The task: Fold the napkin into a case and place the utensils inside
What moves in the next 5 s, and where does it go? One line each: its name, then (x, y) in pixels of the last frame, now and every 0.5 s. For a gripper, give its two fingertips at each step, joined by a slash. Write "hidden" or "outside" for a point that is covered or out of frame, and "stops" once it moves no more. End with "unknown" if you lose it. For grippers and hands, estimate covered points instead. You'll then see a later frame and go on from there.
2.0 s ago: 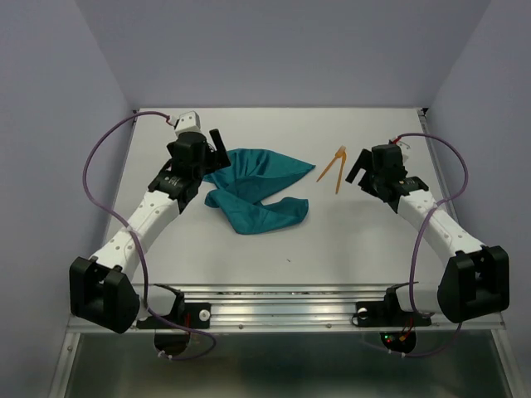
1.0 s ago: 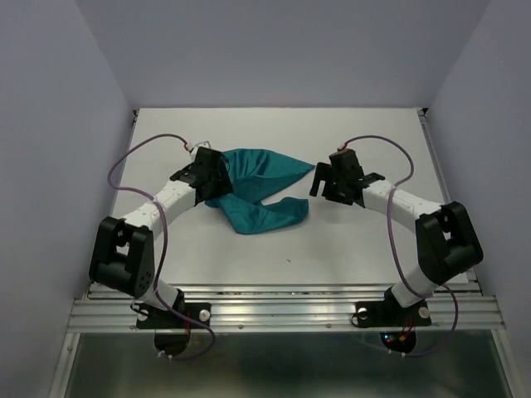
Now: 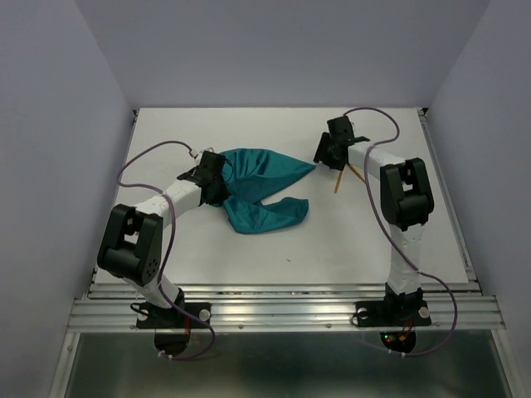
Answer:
teal cloth napkin: (257, 189) (258, 188) (259, 187) (259, 187) (259, 183) (256, 170) (252, 158) (247, 146) (256, 125) (263, 114) (266, 147)
orange plastic fork: (349, 166) (359, 168) (376, 168) (376, 168) (376, 168) hidden hidden (376, 168) (376, 168) (376, 168) hidden
orange plastic knife: (341, 172) (358, 175) (375, 177) (375, 177) (375, 177) hidden hidden (375, 177) (375, 177) (375, 177) hidden
robot's left gripper: (221, 198)/(224, 197) (223, 196)/(225, 195) (224, 193)/(226, 193) (225, 194)/(226, 194) (228, 185)/(228, 185) (225, 142)/(225, 142) (183, 90)/(184, 89) (184, 81)/(185, 81) (198, 72)/(199, 72) (190, 77)/(190, 77) (191, 181)/(215, 171)
robot's right gripper: (317, 160)/(331, 165) (342, 163)/(356, 170) (356, 167)/(371, 174) (299, 203)/(319, 206) (301, 204)/(301, 204) (295, 159)/(295, 159) (315, 125)/(315, 125) (331, 94)/(331, 94) (336, 59)/(336, 59) (351, 66)/(351, 66) (326, 183)/(344, 189)

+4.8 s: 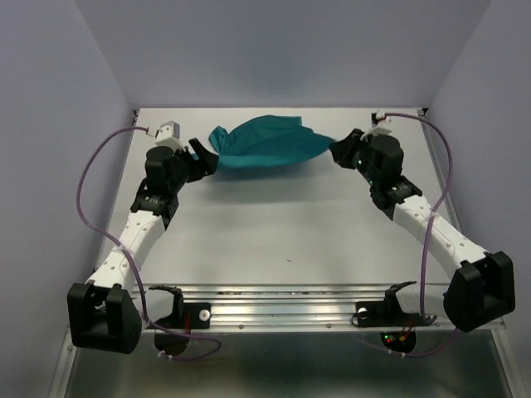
teal cloth napkin: (267, 144) (264, 152) (260, 160) (259, 163) (259, 163) (259, 163) (259, 163) (258, 162) (258, 155) (260, 165) (261, 175)
robot's left gripper: (195, 159)/(216, 154) (183, 182)/(201, 171) (175, 212)/(192, 195) (183, 216)/(195, 204) (191, 208)/(191, 208) (191, 203)/(191, 203) (193, 198)/(193, 198) (193, 194)/(193, 194) (179, 147)/(179, 147) (136, 89)/(136, 89) (104, 104)/(104, 104)
robot's right gripper: (331, 140)/(335, 141) (330, 182)/(346, 188) (323, 183)/(337, 189) (322, 185)/(337, 191) (319, 188)/(334, 196) (317, 187)/(332, 194) (316, 184)/(326, 188) (321, 187)/(321, 187) (329, 138)/(329, 138) (372, 72)/(372, 72) (417, 89)/(417, 89)

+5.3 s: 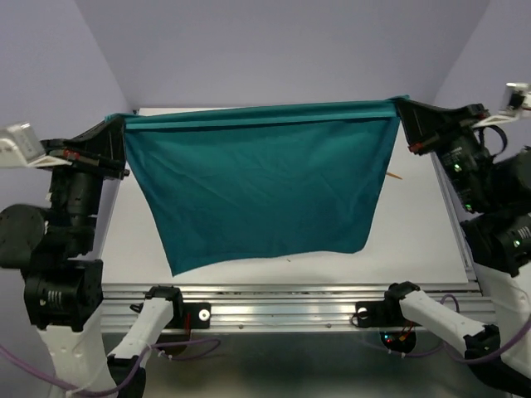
teal cloth napkin: (262, 182) (262, 176) (262, 170) (263, 171) (264, 180) (264, 183) (264, 184) stops
robot's left gripper: (120, 109)/(120, 109) (177, 142)/(177, 142) (187, 128)/(187, 128) (189, 136)/(189, 136) (192, 183)/(192, 183) (193, 195)/(193, 195) (194, 198)/(194, 198) (195, 197)/(195, 197) (195, 196)/(195, 196) (191, 211)/(207, 201) (186, 206)/(203, 196)
robot's right gripper: (403, 95)/(403, 95) (338, 130)/(338, 130) (326, 118)/(326, 118) (325, 131)/(325, 131) (327, 168)/(327, 168) (327, 187)/(327, 187) (326, 185)/(326, 185) (328, 184)/(328, 184) (329, 182)/(329, 182) (329, 188)/(334, 190) (331, 188)/(345, 193)

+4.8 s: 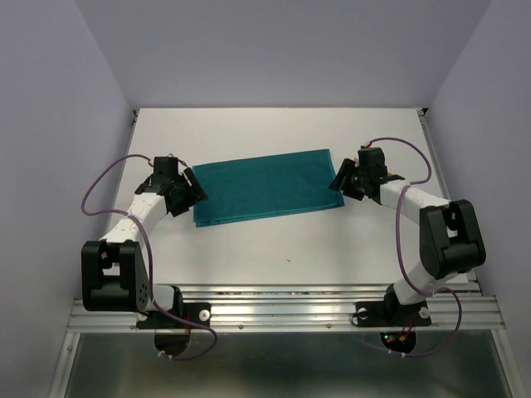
robot's left gripper: (188, 208)/(206, 197) (184, 215)/(199, 205) (188, 223)/(201, 213) (193, 212)/(205, 204) (194, 212)/(204, 205) (197, 217)/(203, 213) (200, 215)/(200, 215) (198, 208)/(198, 208) (199, 207)/(199, 207) (201, 206)/(201, 206) (202, 203)/(202, 203)
robot's right gripper: (329, 186)/(342, 191) (331, 194)/(344, 199) (337, 198)/(339, 199) (341, 203)/(341, 204) (344, 201)/(354, 206) (347, 191)/(358, 197) (345, 192)/(356, 197) (344, 197)/(351, 200) (341, 202)/(348, 205) (344, 206)/(347, 207) (346, 207)/(346, 207)

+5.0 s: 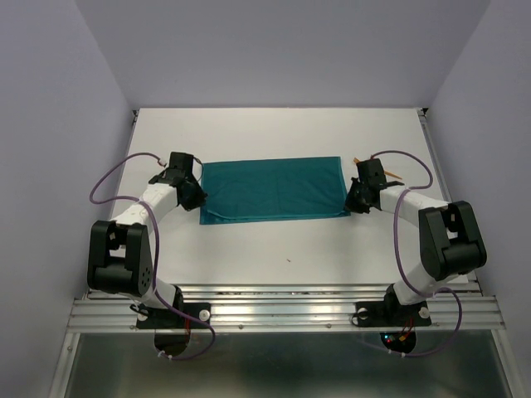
teal cloth napkin: (275, 190) (276, 190) (277, 191) (278, 191) (278, 192) (278, 193) (278, 193) (277, 194) (276, 195) (274, 206) (274, 206)
robot's left gripper: (202, 203)/(202, 203) (201, 187)/(201, 187) (203, 203)/(203, 203) (206, 212)/(206, 212) (203, 203)/(203, 203) (203, 212)/(205, 211) (197, 201)/(208, 195) (217, 192)/(222, 189) (217, 200)/(222, 197) (208, 210)/(214, 207) (243, 176)/(249, 172)
robot's right gripper: (346, 207)/(346, 207) (351, 190)/(351, 190) (355, 191)/(355, 191) (353, 202)/(353, 202) (354, 197)/(354, 197) (350, 204)/(356, 207) (352, 190)/(359, 193) (345, 202)/(345, 202) (341, 207)/(341, 207) (343, 212)/(344, 213) (300, 166)/(301, 166)

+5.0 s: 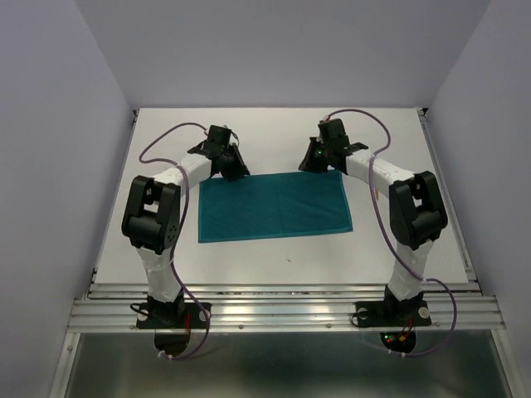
robot's left gripper: (243, 176)/(249, 172) (255, 173)/(260, 170) (255, 176)/(261, 173) (253, 176)/(258, 173) (251, 175)/(257, 173) (250, 175)/(256, 173) (243, 174)/(249, 172) (213, 175)/(220, 171) (203, 180)/(210, 176) (204, 174)/(212, 171) (210, 187)/(219, 184)
robot's right gripper: (300, 166)/(301, 166) (275, 165)/(276, 166) (271, 171)/(271, 171) (272, 176)/(273, 176) (300, 174)/(301, 174) (327, 172)/(328, 172) (333, 172)/(334, 172) (333, 172)/(333, 172) (333, 172)/(333, 173) (338, 165)/(347, 171) (338, 196)/(351, 200)

